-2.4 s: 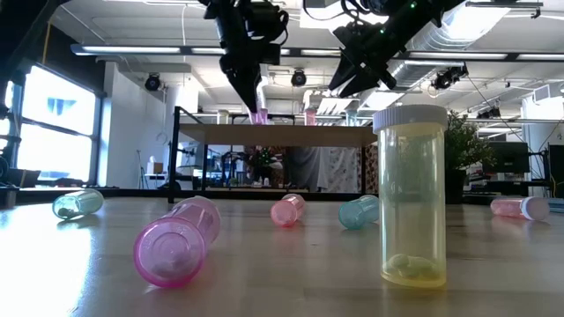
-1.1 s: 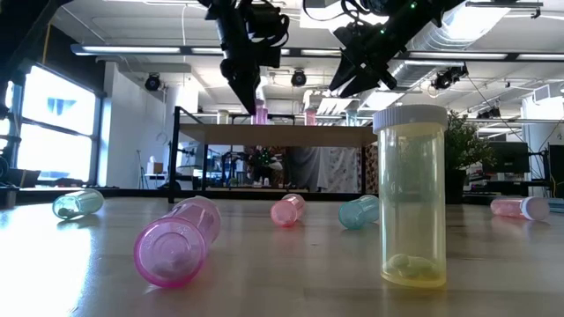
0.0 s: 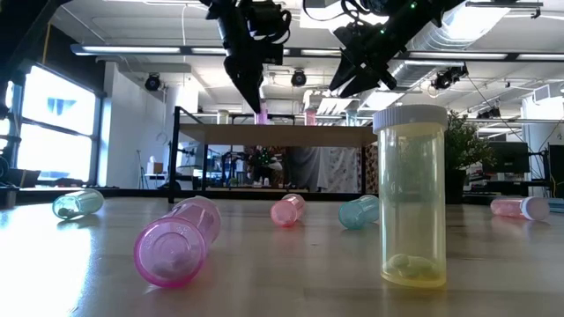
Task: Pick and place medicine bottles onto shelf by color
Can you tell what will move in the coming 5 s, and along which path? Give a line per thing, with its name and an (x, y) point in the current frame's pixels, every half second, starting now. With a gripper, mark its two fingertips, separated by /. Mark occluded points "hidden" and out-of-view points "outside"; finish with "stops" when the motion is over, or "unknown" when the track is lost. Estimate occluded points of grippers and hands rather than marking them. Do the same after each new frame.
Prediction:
robot's left gripper: (258, 113)/(257, 112) (256, 114)/(255, 113) (257, 113)/(257, 113) (257, 113)/(257, 113) (257, 113)/(256, 113) (256, 114)/(255, 113) (255, 114)/(254, 114) (246, 110)/(245, 110) (246, 106)/(246, 108) stops

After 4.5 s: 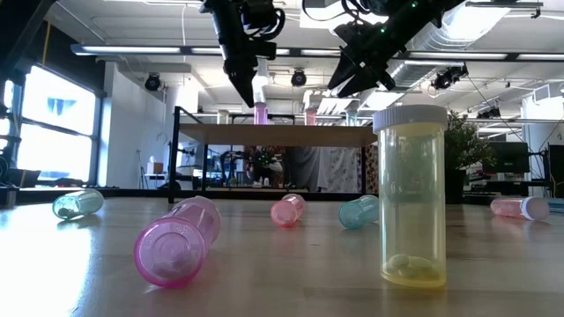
robot's left gripper: (251, 105)/(251, 107) (250, 106)/(250, 107) (241, 82)/(241, 79) (241, 56)/(240, 43) (238, 71)/(234, 56) (234, 61)/(229, 42) (228, 55)/(221, 36) (218, 41)/(211, 28) (218, 43)/(210, 32) (219, 44)/(211, 33) (219, 50)/(212, 41)
robot's right gripper: (329, 89)/(338, 97) (329, 89)/(338, 97) (345, 76)/(355, 87) (359, 65)/(369, 81) (371, 40)/(388, 61) (385, 49)/(409, 70) (377, 109)/(409, 126) (324, 161)/(361, 181) (348, 187)/(386, 202) (346, 206)/(384, 220) (353, 220)/(383, 231)

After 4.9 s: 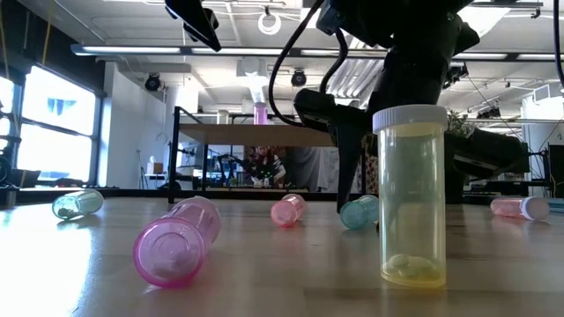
teal medicine bottle: (362, 211) (367, 209) (310, 106) hidden hidden hidden hidden hidden hidden hidden hidden
robot's left gripper: (219, 49)/(212, 40) (218, 54)/(212, 45) (218, 54)/(212, 45) (220, 29)/(210, 12) outside outside outside outside outside outside outside
robot's right gripper: (349, 218)/(383, 231) (354, 212)/(373, 220) (286, 95)/(296, 107) (265, 24)/(271, 37) outside outside outside outside outside outside outside

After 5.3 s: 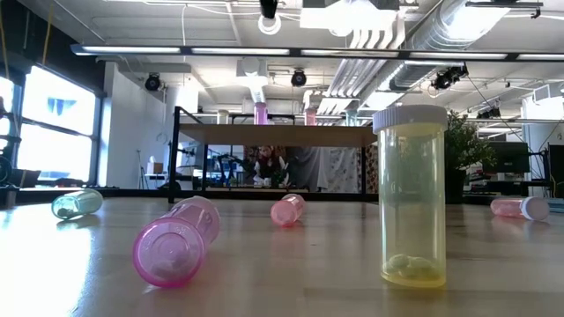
teal medicine bottle: hidden (333, 11) (338, 22) (340, 21) (340, 21) (341, 22) (346, 27) (360, 38) (373, 48) (392, 61) (375, 75)
robot's left gripper: outside (342, 6)/outside (348, 18)/(351, 10) (351, 13)/(353, 5) (351, 14)/(353, 6) (350, 17)/(353, 5) (347, 23)/(354, 4) (330, 23)/(336, 6) (325, 24)/(331, 8) (322, 29)/(329, 15) (321, 30)/(328, 16)
robot's right gripper: outside outside outside/(337, 10) outside/(332, 15) (334, 1)/(333, 12) (334, 2)/(333, 13) outside/(342, 9) (371, 9)/(372, 16) (363, 41)/(365, 48) (386, 48)/(387, 55) (366, 56)/(367, 63)

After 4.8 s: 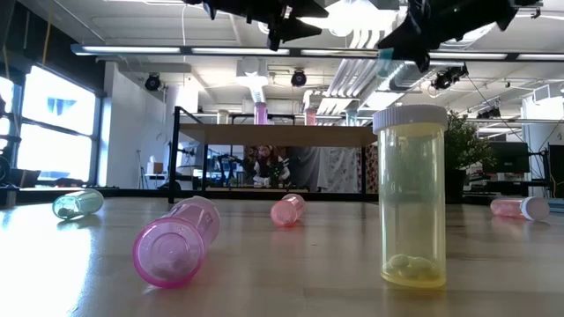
teal medicine bottle: (385, 62) (360, 94) (360, 114) stops
robot's left gripper: (321, 30)/(328, 16) (321, 31)/(329, 17) (322, 31)/(329, 17) (321, 31)/(329, 17) (321, 31)/(329, 17) (322, 30)/(328, 17) (322, 30)/(328, 17) (321, 30)/(328, 17) (315, 46)/(323, 35) (287, 42)/(293, 30) (265, 50)/(267, 34)
robot's right gripper: (377, 49)/(378, 57) (353, 81)/(354, 87) (351, 105)/(353, 107) (348, 109)/(350, 112) (348, 109)/(350, 112) (347, 107)/(350, 111) (347, 108)/(351, 112) (346, 107)/(352, 113) (353, 87)/(358, 94) (375, 60)/(378, 69) (392, 41)/(393, 54)

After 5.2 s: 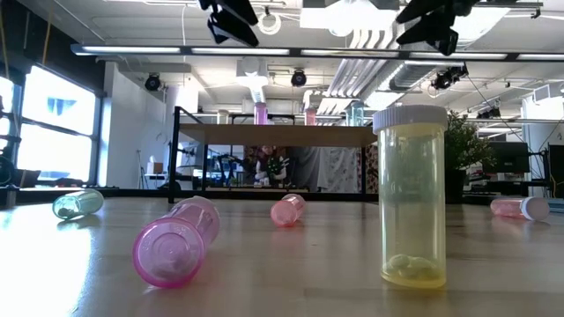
yellow medicine bottle: (412, 195) (412, 195) (412, 195) (412, 195) (411, 195) (411, 195) (411, 195) (405, 192) (379, 177) (352, 161) (297, 113)
robot's left gripper: (257, 46)/(256, 27) (231, 22)/outside outside outside outside outside outside outside outside outside outside
robot's right gripper: (397, 26)/(398, 44) outside/(397, 23) outside/(436, 22) outside/(502, 59) outside/(489, 129) (527, 233)/(445, 226) (451, 241)/(394, 236) (424, 233)/(386, 231) (402, 223)/(383, 225) (363, 192)/(349, 201) (244, 106)/(247, 116)

